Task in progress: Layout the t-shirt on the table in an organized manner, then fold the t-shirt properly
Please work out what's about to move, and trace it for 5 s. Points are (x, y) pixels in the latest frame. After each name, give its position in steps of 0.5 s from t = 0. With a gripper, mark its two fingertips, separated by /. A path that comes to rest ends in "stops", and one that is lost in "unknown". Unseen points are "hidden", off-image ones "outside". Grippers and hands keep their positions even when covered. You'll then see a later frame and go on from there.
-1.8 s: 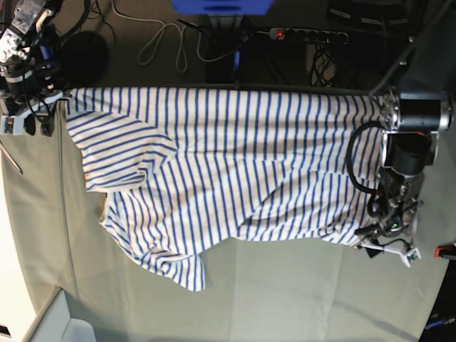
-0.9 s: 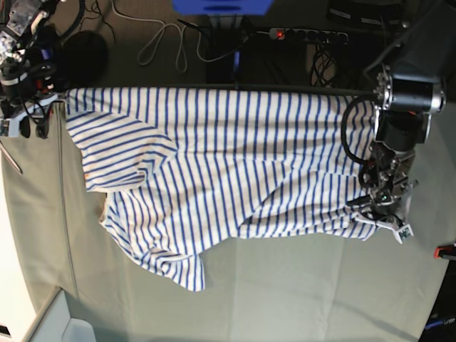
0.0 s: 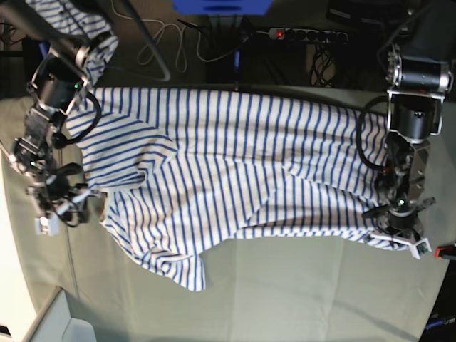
robot's left gripper: (400, 242)/(399, 242) (401, 243)/(400, 243) (401, 239)/(400, 239) (401, 239)/(400, 239) (408, 238)/(407, 239) (419, 237)/(419, 238) (419, 237)/(418, 238) (419, 237)/(418, 238) (418, 237)/(417, 238) (413, 247)/(412, 248) (402, 232)/(402, 232)
robot's right gripper: (86, 220)/(72, 219) (117, 231)/(98, 231) (122, 221)/(103, 221) (113, 213)/(111, 213) (80, 214)/(79, 214) (79, 211)/(77, 211) (70, 223)/(53, 217) (107, 224)/(88, 224) (101, 219)/(99, 218) (69, 218)/(67, 217) (65, 189)/(63, 188)

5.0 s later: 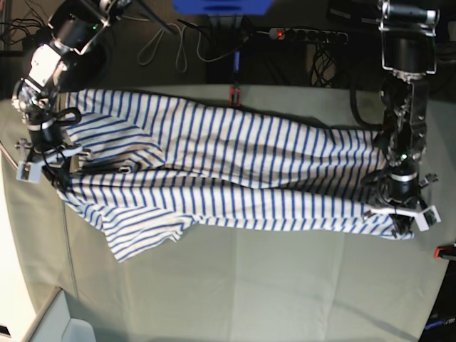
robot's left gripper: (402, 232)/(402, 232) (402, 187)/(401, 188) (405, 158)/(388, 169) (423, 200)/(407, 214) (413, 164)/(398, 177) (407, 163)/(393, 176) (398, 174)/(398, 174) (406, 165)/(390, 180) (401, 167)/(388, 180) (395, 178)/(394, 179) (407, 206)/(406, 207)
robot's right gripper: (65, 189)/(63, 188) (68, 162)/(66, 161) (71, 160)/(64, 159) (67, 197)/(51, 195) (84, 196)/(68, 197) (83, 195)/(67, 195) (85, 191)/(69, 191) (82, 192)/(66, 192) (83, 192)/(67, 192) (83, 193)/(67, 194) (82, 205)/(66, 205)

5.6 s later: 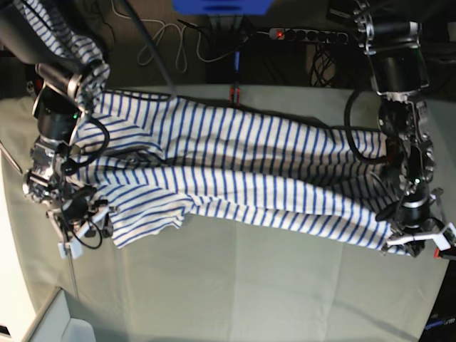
blue and white striped t-shirt: (224, 170) (229, 175) (229, 174) (229, 174) (229, 180) (227, 192) (228, 187) (226, 184) stops
robot's left gripper: (416, 250)/(415, 251) (413, 282)/(411, 283) (409, 282)/(408, 283) (408, 273)/(406, 274) (408, 278)/(407, 279) (409, 283)/(408, 284) (412, 286)/(411, 287) (415, 262)/(413, 263) (413, 256)/(412, 257) stops
robot's right gripper: (110, 231)/(95, 231) (125, 241)/(107, 240) (112, 242)/(94, 239) (128, 226)/(112, 226) (117, 250)/(115, 250) (85, 277)/(83, 277) (63, 283)/(62, 282) (89, 259)/(75, 255) (93, 221)/(79, 219) (97, 226)/(83, 223) (110, 224)/(96, 221)

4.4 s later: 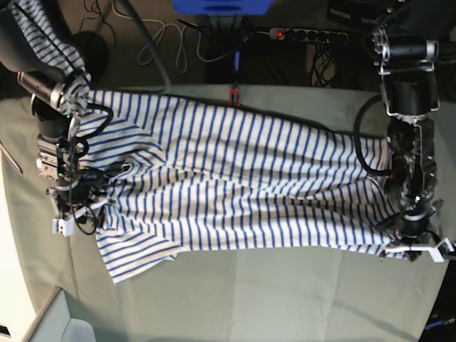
blue and white striped t-shirt: (227, 182) (227, 182) (227, 182) (226, 180) (225, 177) (224, 175) (224, 175) (224, 175) (224, 182) (224, 193) (224, 203)
robot's left gripper: (413, 256)/(412, 257) (413, 256)/(412, 257) (413, 256)/(412, 257) (412, 247)/(411, 248) (413, 235)/(412, 236) (414, 231)/(413, 232) (415, 234)/(413, 235) (415, 234)/(413, 235) (419, 268)/(418, 269) (422, 280)/(420, 282) (415, 295)/(414, 296)
robot's right gripper: (102, 222)/(89, 219) (108, 225)/(95, 222) (104, 214)/(103, 214) (105, 188)/(104, 188) (104, 174)/(84, 175) (104, 218)/(84, 217) (102, 223)/(85, 219) (116, 217)/(114, 217) (94, 267)/(93, 267) (100, 302)/(98, 301) (87, 291)/(85, 290)

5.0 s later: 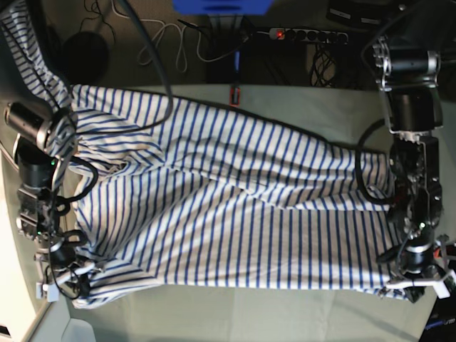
blue and white striped t-shirt: (224, 203) (219, 190) (213, 177) (210, 169) (209, 167) (209, 163) stops
robot's left gripper: (415, 295)/(414, 296) (414, 294)/(412, 295) (402, 263)/(401, 264) (396, 226)/(395, 227) (409, 211)/(408, 212) (405, 199)/(404, 200) (415, 209)/(414, 210) (412, 198)/(411, 199) (411, 199)/(409, 201) (418, 196)/(403, 213) (398, 204)/(381, 220)
robot's right gripper: (87, 291)/(85, 290) (79, 269)/(77, 269) (65, 228)/(63, 228) (73, 182)/(71, 182) (69, 168)/(67, 168) (66, 145)/(64, 144) (85, 130)/(83, 130) (91, 117)/(89, 117) (98, 110)/(94, 109) (92, 119)/(75, 119) (104, 143)/(86, 144)

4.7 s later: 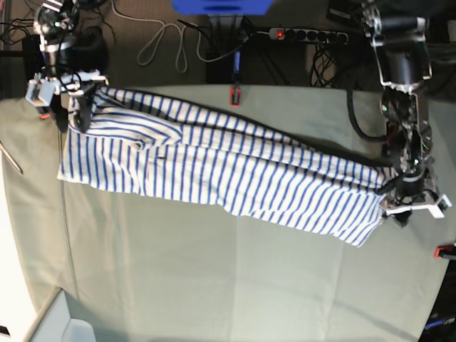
blue and white striped t-shirt: (212, 162) (212, 162) (212, 162) (212, 162) (210, 161) (198, 160) (180, 156) (175, 152) stops
robot's left gripper: (416, 205)/(401, 222) (393, 209)/(376, 224) (390, 195)/(374, 209) (382, 190)/(366, 203) (371, 197)/(369, 199) (335, 215)/(333, 217) (229, 198)/(226, 197) (188, 169)/(184, 167) (193, 167)/(164, 158) (226, 190)/(192, 182) (194, 162)/(162, 152)
robot's right gripper: (86, 130)/(69, 130) (118, 146)/(100, 147) (120, 142)/(104, 142) (120, 140)/(104, 141) (120, 140)/(104, 140) (121, 140)/(104, 140) (121, 140)/(104, 140) (121, 140)/(104, 140) (118, 145)/(102, 145) (80, 155)/(60, 152) (82, 144)/(62, 140)

